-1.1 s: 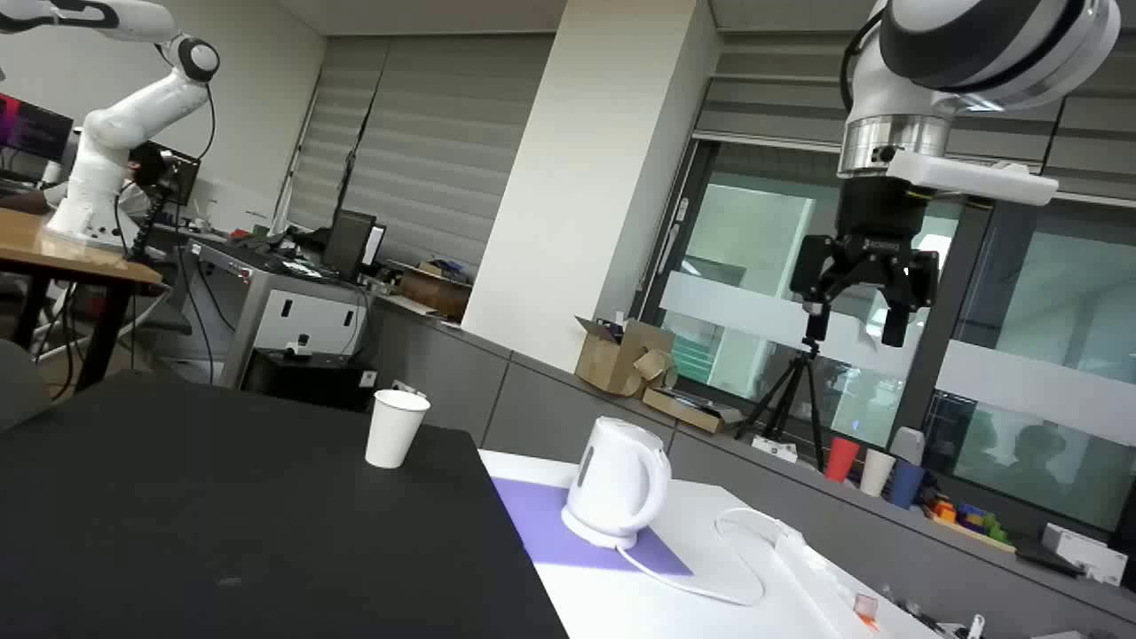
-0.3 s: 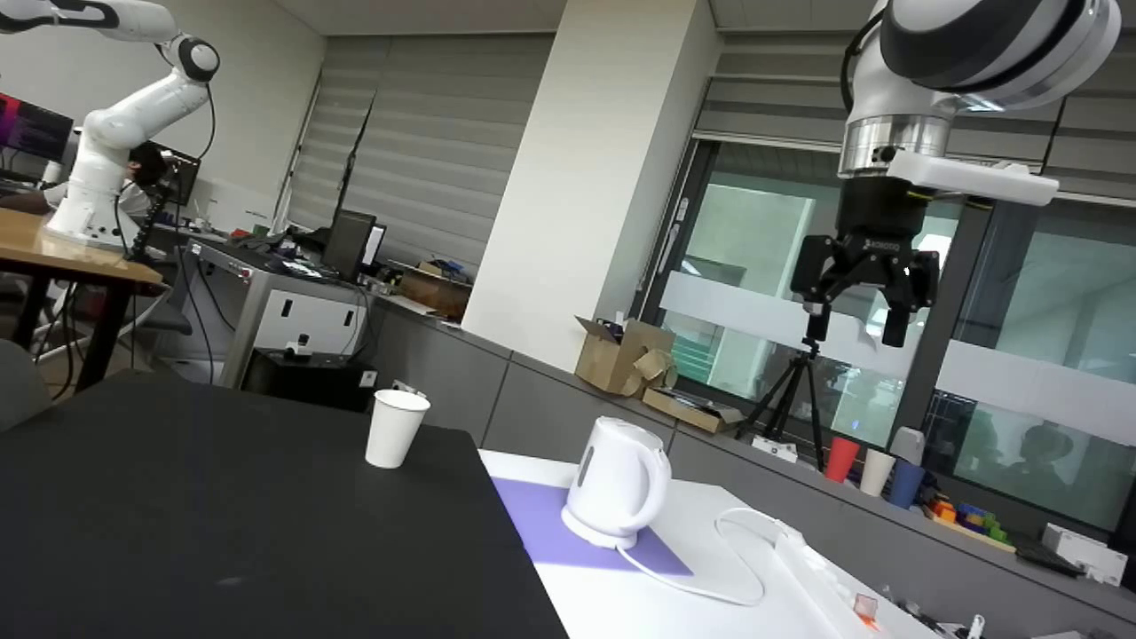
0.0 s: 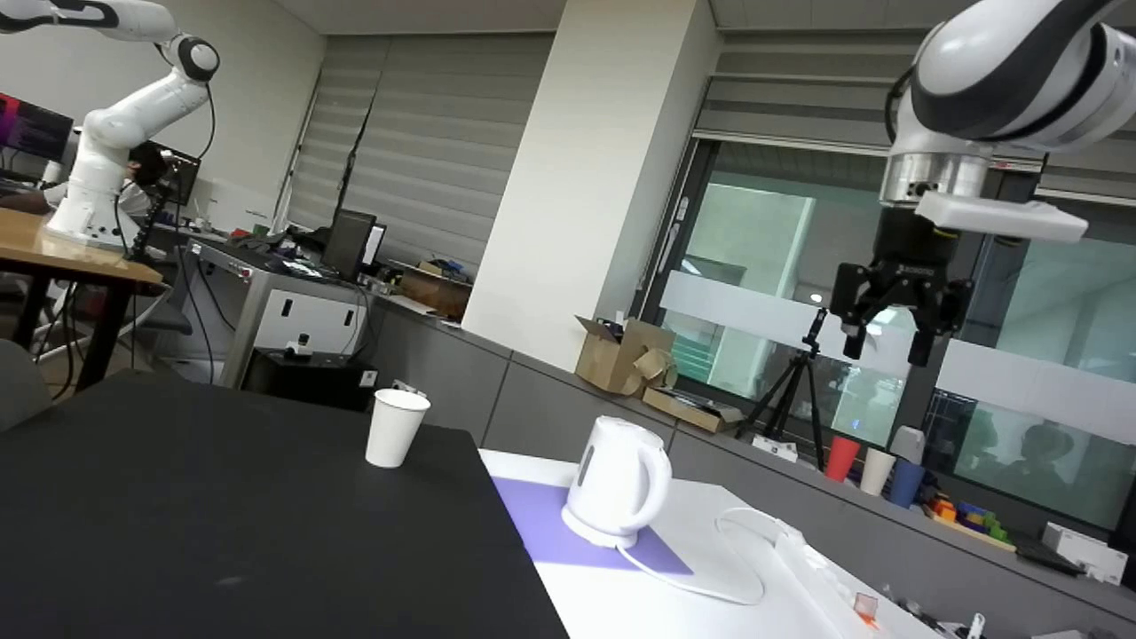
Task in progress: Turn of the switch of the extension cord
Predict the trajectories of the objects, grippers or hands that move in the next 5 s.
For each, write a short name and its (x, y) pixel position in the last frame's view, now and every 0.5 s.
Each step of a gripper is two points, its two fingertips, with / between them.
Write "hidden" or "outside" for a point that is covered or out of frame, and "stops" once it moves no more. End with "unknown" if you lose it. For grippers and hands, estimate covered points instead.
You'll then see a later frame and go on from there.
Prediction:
gripper: (913, 362)/(853, 356) (934, 444)/(909, 437) (905, 469)/(905, 469) (907, 473)/(906, 473) (910, 510)/(910, 510) (918, 601)/(917, 601) (894, 621)/(893, 621) stops

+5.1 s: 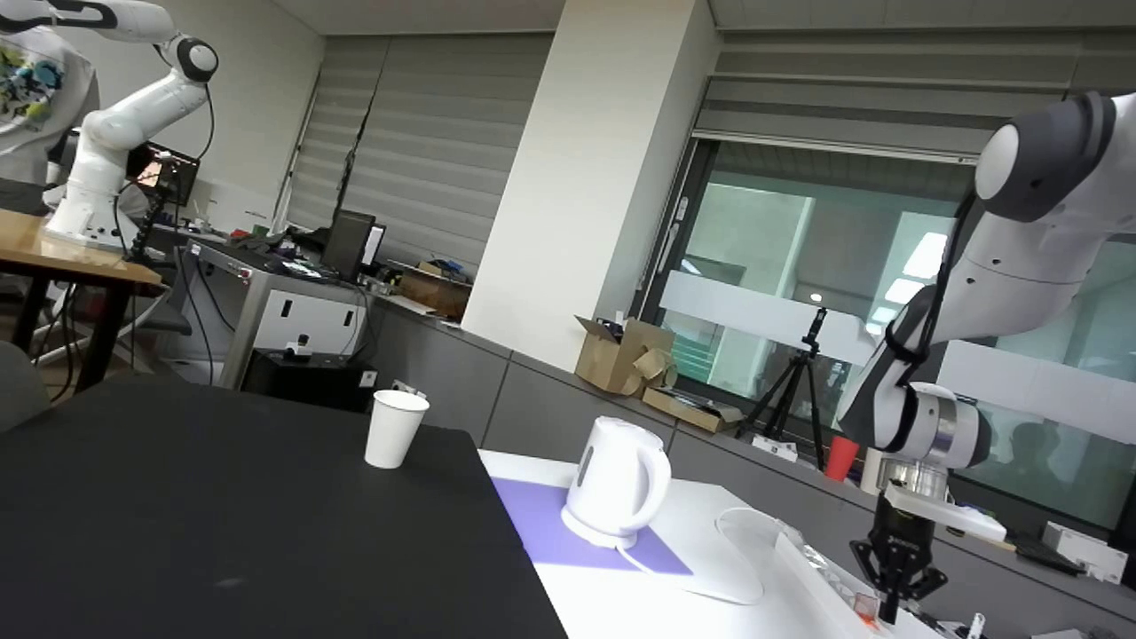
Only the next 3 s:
gripper: (889, 620)/(889, 620) (880, 623)/(880, 622) (879, 626)/(878, 626) (878, 626)/(878, 626) (878, 637)/(878, 637) (868, 634)/(867, 634) (841, 555)/(840, 555)

